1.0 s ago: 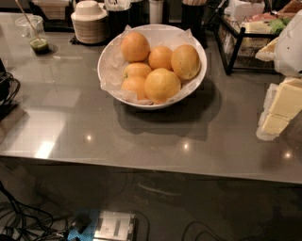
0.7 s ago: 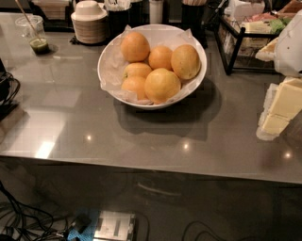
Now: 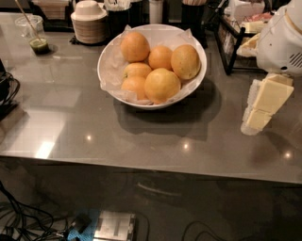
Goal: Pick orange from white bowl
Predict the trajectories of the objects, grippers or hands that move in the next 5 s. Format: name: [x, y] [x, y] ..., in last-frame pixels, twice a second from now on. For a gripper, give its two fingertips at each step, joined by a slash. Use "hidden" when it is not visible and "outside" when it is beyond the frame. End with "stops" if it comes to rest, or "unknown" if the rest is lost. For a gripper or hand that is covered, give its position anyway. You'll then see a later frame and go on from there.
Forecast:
robot gripper: [248, 131]/[238, 52] [221, 123]/[209, 46] [193, 111]/[181, 35] [169, 100]/[161, 29] [159, 102]/[155, 39] [155, 106]/[154, 50] [155, 109]/[157, 57] [158, 111]/[160, 63] [160, 108]/[163, 66] [160, 106]/[163, 67] [159, 103]/[163, 66]

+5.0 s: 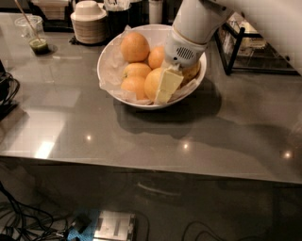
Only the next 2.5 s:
large yellowish orange: [162, 85] [164, 80] [169, 67] [184, 57] [200, 67] [206, 76]
robot gripper: [159, 103]/[163, 66] [160, 100]/[164, 61] [164, 93]/[170, 45] [178, 89]/[181, 31] [197, 102]/[190, 37] [206, 112]/[193, 43]

